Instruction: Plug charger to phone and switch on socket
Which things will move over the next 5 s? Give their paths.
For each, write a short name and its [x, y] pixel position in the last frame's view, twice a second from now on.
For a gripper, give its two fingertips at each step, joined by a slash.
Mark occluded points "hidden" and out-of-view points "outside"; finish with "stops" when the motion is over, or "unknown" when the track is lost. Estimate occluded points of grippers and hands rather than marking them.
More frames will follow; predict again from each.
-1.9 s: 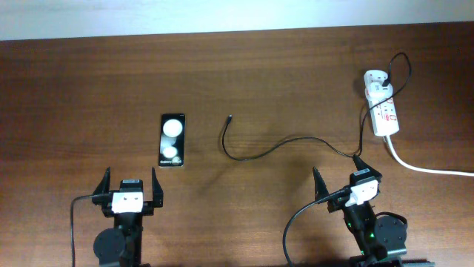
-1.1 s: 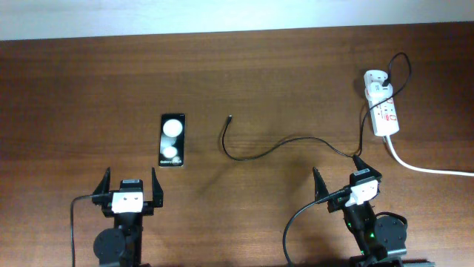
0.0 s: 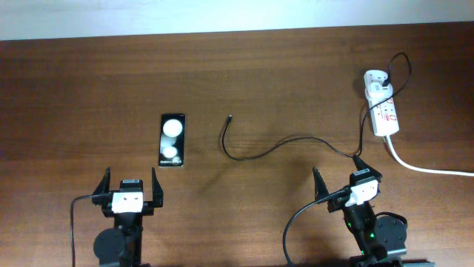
robot's left gripper: [110, 171]/[152, 169] [110, 171]/[152, 169] [110, 171]/[152, 169] [116, 165]/[159, 167] [123, 96]/[163, 105] [128, 93]/[164, 94] [152, 133]/[186, 131] [156, 146]/[188, 144] [156, 144]/[186, 143] [159, 143]/[183, 142] [162, 146]/[186, 144]

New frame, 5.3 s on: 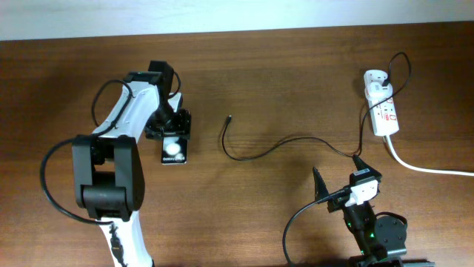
black Galaxy phone: [175, 136] [196, 116] [215, 107] [225, 102] [229, 101] stops
robot's left gripper: [164, 140]/[188, 139] [185, 119]/[208, 116] [211, 112]/[225, 102] [218, 116]/[229, 97] [227, 113]/[231, 84] stops

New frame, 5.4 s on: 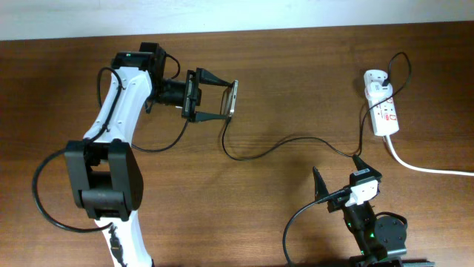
black Galaxy phone: [230, 100] [216, 115] [193, 126] [183, 118] [189, 107] [200, 105] [212, 109] [224, 114] [233, 120] [238, 115] [264, 102]
robot's left gripper: [227, 115]/[230, 86] [215, 129]/[222, 102] [185, 141]/[196, 118] [164, 130]/[177, 109] [172, 116]/[186, 93] [183, 113]/[198, 91] [195, 114]/[210, 92] [211, 126]/[225, 103] [224, 129]/[241, 107] [231, 113]/[232, 113] [206, 100]/[232, 88]
robot's right gripper: [315, 167]/[353, 156] [315, 167]/[353, 156] [315, 167]/[353, 155] [300, 160]/[333, 138] [271, 135]/[287, 114] [268, 111]/[287, 121] [244, 109]/[256, 119] [233, 115]/[242, 121] [236, 116]/[241, 119] [237, 114]/[237, 114] [281, 101]/[281, 101]

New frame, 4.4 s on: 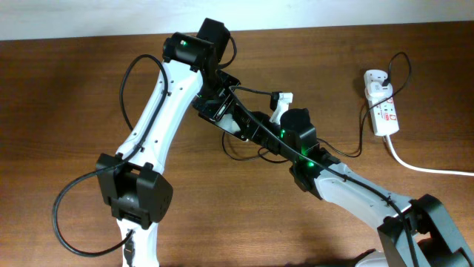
black Galaxy phone: [233, 118] [259, 103] [283, 96] [294, 89] [263, 85] [258, 81] [264, 75] [264, 74] [254, 72] [228, 75] [197, 82]
robot's left gripper: [232, 113]/[232, 113] [208, 109]/[231, 95] [198, 85]/[222, 77] [233, 97]/[244, 88] [239, 93]/[245, 83] [248, 74]/[255, 60] [258, 68]/[260, 64] [264, 63]/[264, 61] [263, 62]/[264, 61] [214, 68]/[215, 67] [168, 75]/[169, 75]
robot's right gripper: [236, 115]/[236, 115] [270, 102]/[270, 102] [332, 93]/[332, 93] [306, 88]/[306, 88] [271, 85]/[271, 85] [263, 82]/[263, 83] [268, 79]/[267, 79] [269, 77]/[268, 78] [267, 69]/[263, 96] [255, 89]/[270, 110] [250, 144]/[271, 150]

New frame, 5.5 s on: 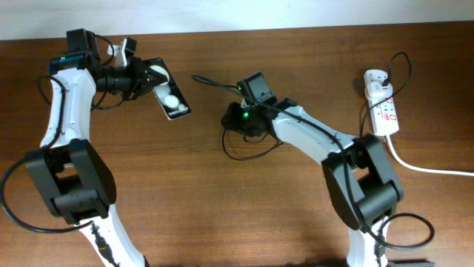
black Galaxy phone: [167, 89] [167, 89] [167, 90] [189, 91] [207, 87] [223, 82] [234, 85] [236, 86] stops
black charger cable: [326, 142] [326, 142] [324, 139] [338, 136] [348, 141] [338, 144] [329, 146] stops
robot's left gripper: [165, 80]/[166, 79] [166, 80]/[166, 79] [166, 81]/[166, 80] [190, 82]/[190, 81] [210, 76]/[211, 75] [227, 70]/[227, 70] [241, 75]/[241, 74] [241, 74]/[241, 74] [242, 75]/[242, 74] stops
robot's right gripper: [222, 121]/[233, 125] [215, 124]/[224, 127] [221, 120]/[221, 120] [257, 107]/[257, 107] [289, 133]/[289, 133] [263, 146]/[263, 146] [240, 143]/[240, 143] [241, 141]/[242, 141] [241, 139]/[241, 139] stops

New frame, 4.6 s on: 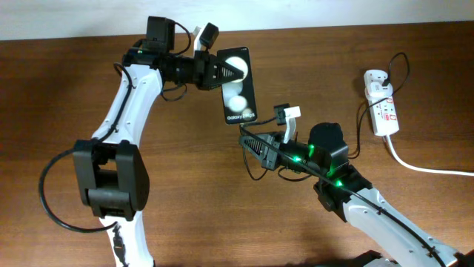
black Galaxy phone: [237, 85] [241, 86] [241, 98] [222, 128] [223, 136] stops
robot's left gripper: [243, 75]/[243, 74] [245, 75]/[245, 74] [248, 82]/[248, 82] [224, 120]/[224, 120] [222, 130]/[229, 128] [201, 121]/[222, 119] [152, 53]/[194, 53] [154, 63]/[196, 63] stops
robot's right gripper: [242, 138]/[242, 138] [243, 138]/[244, 137] [245, 139]/[253, 138] [246, 142]/[256, 142] [246, 142]/[256, 141] [246, 142]/[256, 142] [258, 146]/[268, 146] [393, 108]/[393, 108] [418, 87]/[418, 87] [391, 98]/[391, 98] [389, 98]/[389, 98]

